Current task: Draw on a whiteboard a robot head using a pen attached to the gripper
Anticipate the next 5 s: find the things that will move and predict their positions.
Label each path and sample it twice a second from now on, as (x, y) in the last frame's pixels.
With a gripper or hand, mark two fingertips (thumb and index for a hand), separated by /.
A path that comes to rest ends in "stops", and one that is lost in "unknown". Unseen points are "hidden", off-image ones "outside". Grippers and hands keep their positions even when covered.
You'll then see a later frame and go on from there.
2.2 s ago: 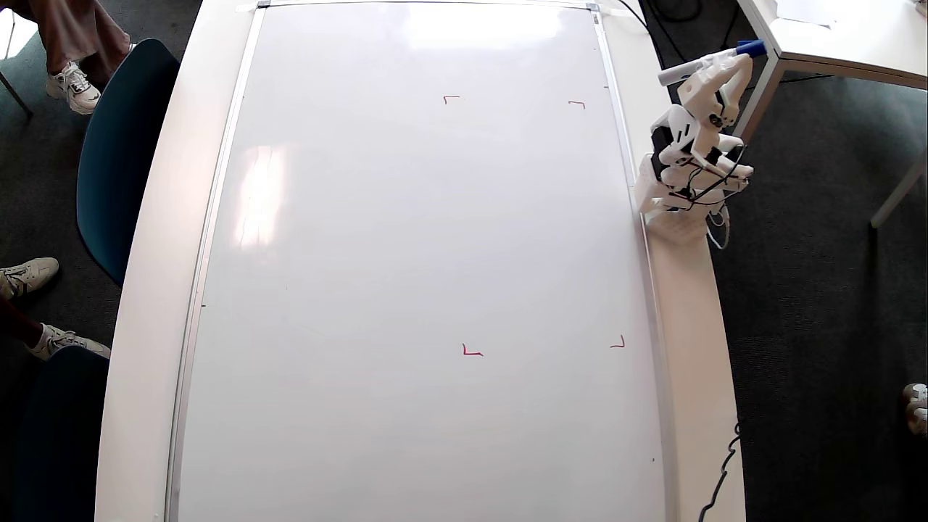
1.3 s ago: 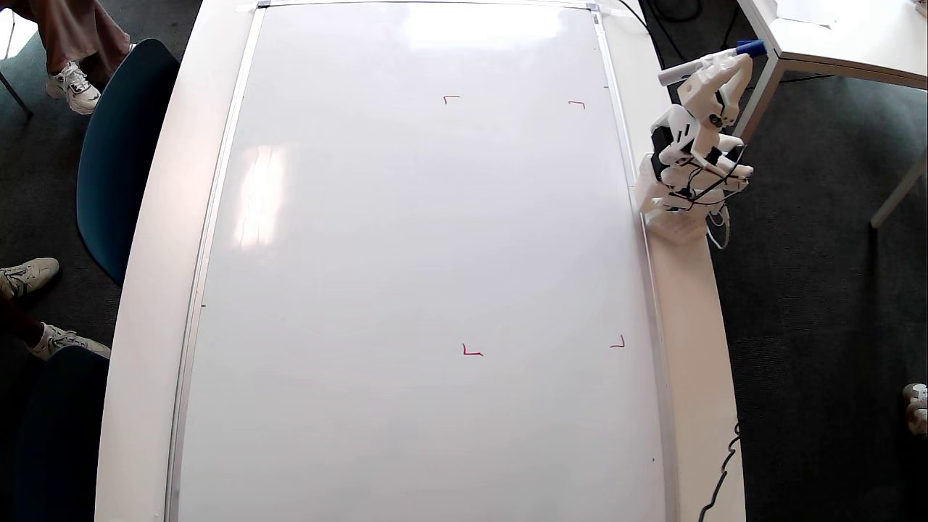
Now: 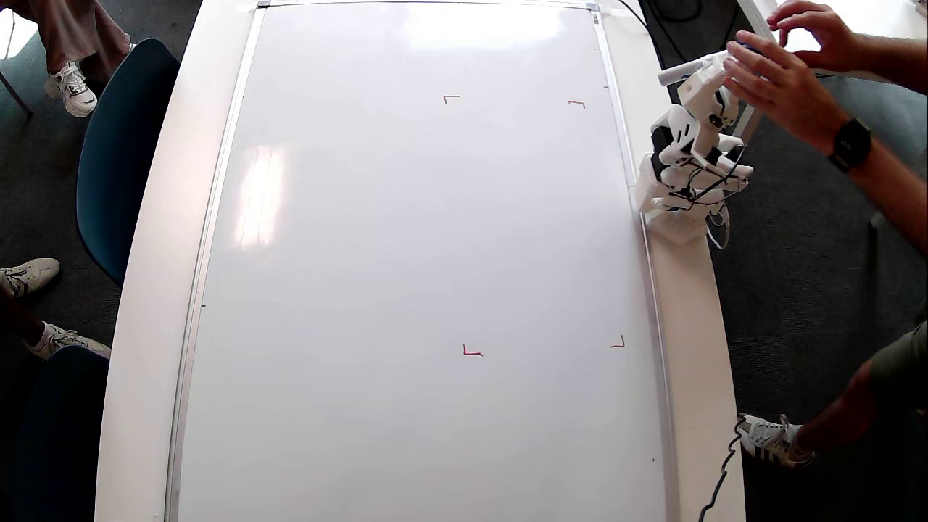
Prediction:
white marker pen: (705, 64) (705, 64) (705, 64) (705, 64) (705, 64) (705, 64) (715, 45) (731, 15) (655, 7) (597, 93) (545, 174)
blue marker cap: hidden (841, 26) hidden hidden hidden (921, 33) stops
hand on the left: (737, 96)/(724, 81) (749, 83)/(735, 63) outside outside outside outside outside outside outside outside outside
hand on the right: (793, 55)/(773, 28) (817, 41)/(802, 28) outside outside outside outside outside outside outside outside outside
gripper: (751, 58)/(751, 58) (751, 58)/(751, 58) (751, 58)/(751, 58) (751, 58)/(751, 58) (751, 58)/(751, 58) (752, 58)/(751, 58) (764, 44)/(764, 43) outside outside (567, 148)/(567, 148) (546, 242)/(546, 242)

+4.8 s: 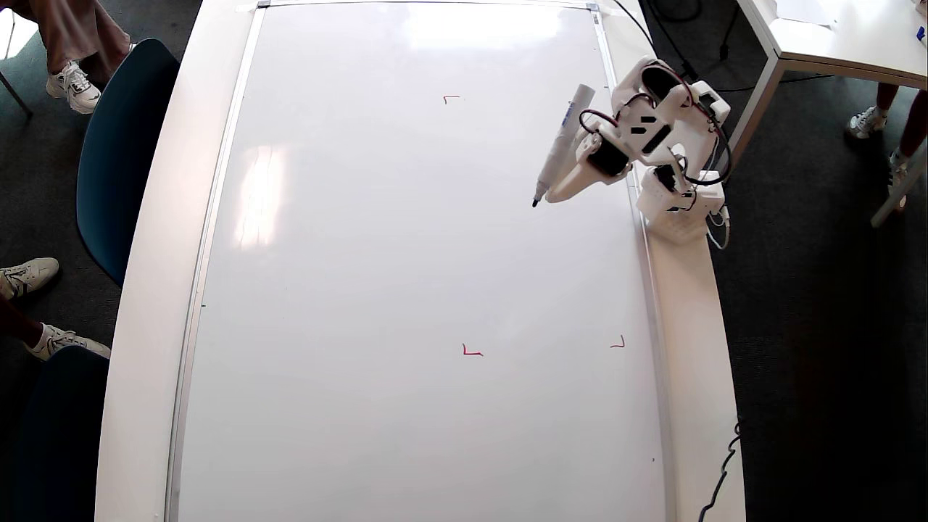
white marker pen: (561, 145) (522, 218) (487, 252) (483, 265) (487, 269) (500, 266) (530, 258) (552, 248) (564, 233) (566, 209) (558, 187)
gripper: (558, 215)/(557, 215) (539, 272)/(538, 272) (511, 297)/(511, 297) (506, 308)/(506, 308) (514, 313)/(514, 313) (530, 304)/(530, 304) (561, 290)/(560, 290) (587, 277)/(587, 277) (591, 268)/(591, 268) (585, 246)/(585, 246) (578, 227)/(578, 227)

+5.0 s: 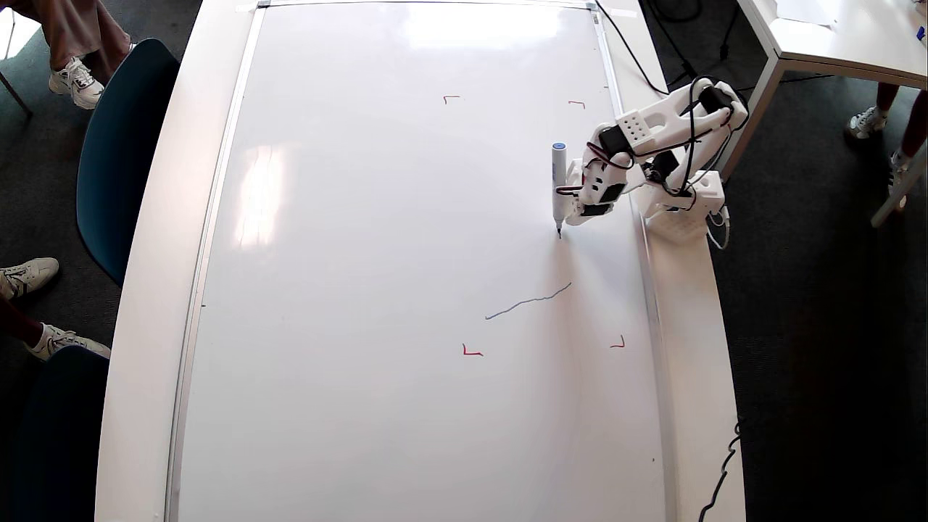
white marker pen: (558, 187) (554, 160) (557, 134) (558, 115) (536, 104) (505, 104) (484, 115) (477, 148) (472, 190) (473, 224) (479, 253)
gripper: (578, 227)/(578, 227) (571, 202)/(571, 202) (572, 174)/(572, 174) (578, 157)/(577, 157) (551, 147)/(550, 147) (510, 150)/(509, 150) (493, 161)/(492, 161) (488, 198)/(488, 198) (486, 240)/(486, 240) (489, 279)/(488, 279) (500, 305)/(500, 305)

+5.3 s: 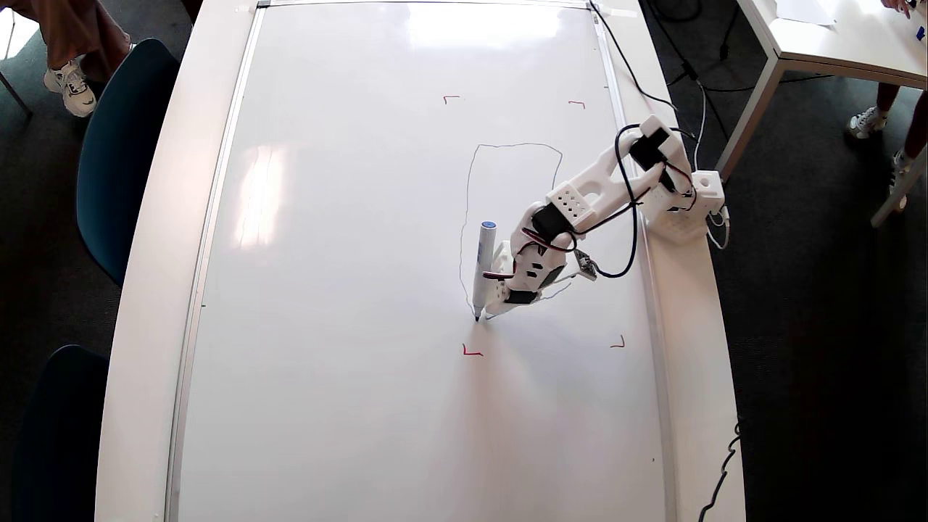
white marker pen: (483, 270) (492, 245) (497, 229) (491, 230) (489, 223) (488, 215) (490, 219) (493, 227) (496, 235) (501, 185) (508, 171)
gripper: (506, 315)/(505, 315) (515, 278)/(515, 278) (521, 274)/(521, 274) (516, 279)/(516, 279) (510, 280)/(510, 280) (507, 259)/(506, 259) (523, 256)/(523, 256) (531, 270)/(531, 270) (516, 279)/(516, 279) (513, 233)/(512, 233) (525, 219)/(525, 219)

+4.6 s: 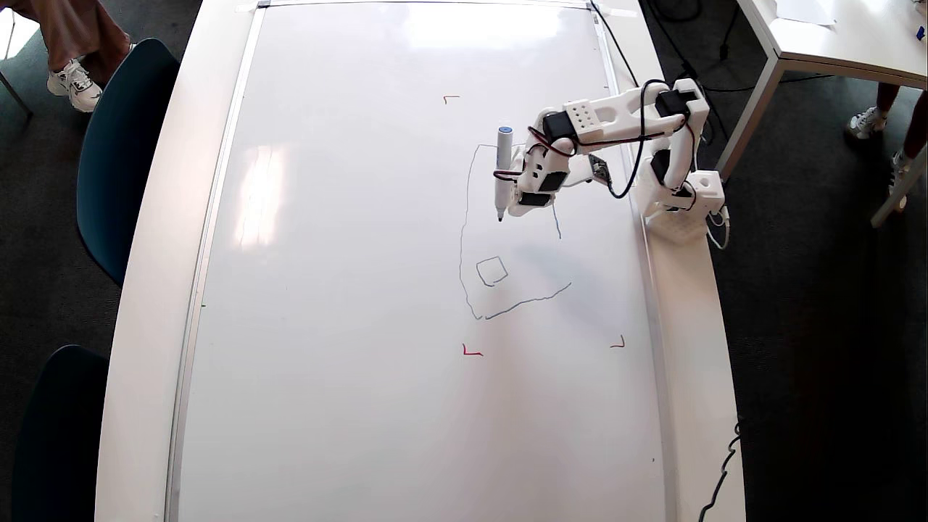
white marker pen: (503, 173) (509, 171) (507, 157) (505, 150) (497, 145) (495, 140) (502, 135) (507, 141) (512, 148) (510, 172) (507, 186)
gripper: (519, 222)/(519, 222) (525, 217)/(525, 217) (520, 197)/(520, 197) (520, 197)/(520, 197) (504, 199)/(504, 198) (504, 184)/(504, 184) (515, 182)/(515, 182) (528, 189)/(528, 189) (524, 193)/(524, 193) (529, 213)/(528, 213) (527, 231)/(527, 231)

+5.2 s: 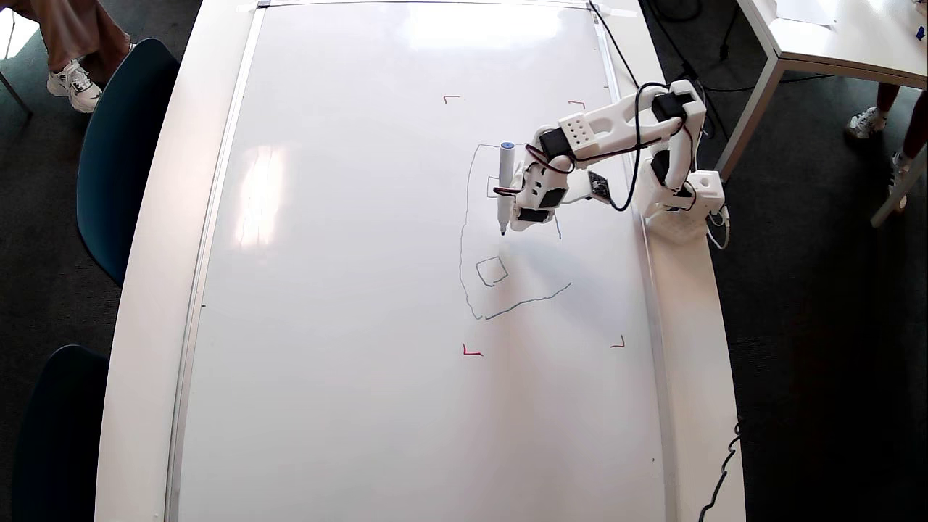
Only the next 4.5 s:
white marker pen: (506, 188) (505, 191) (505, 184) (508, 172) (522, 176) (521, 184) (511, 191) (503, 174) (484, 159) (465, 177)
gripper: (524, 235)/(524, 235) (527, 237)/(527, 237) (523, 226)/(523, 226) (526, 218)/(526, 218) (547, 217)/(546, 217) (550, 231)/(550, 231) (532, 236)/(532, 236) (525, 224)/(525, 224) (493, 208)/(493, 208) (482, 229)/(482, 229)

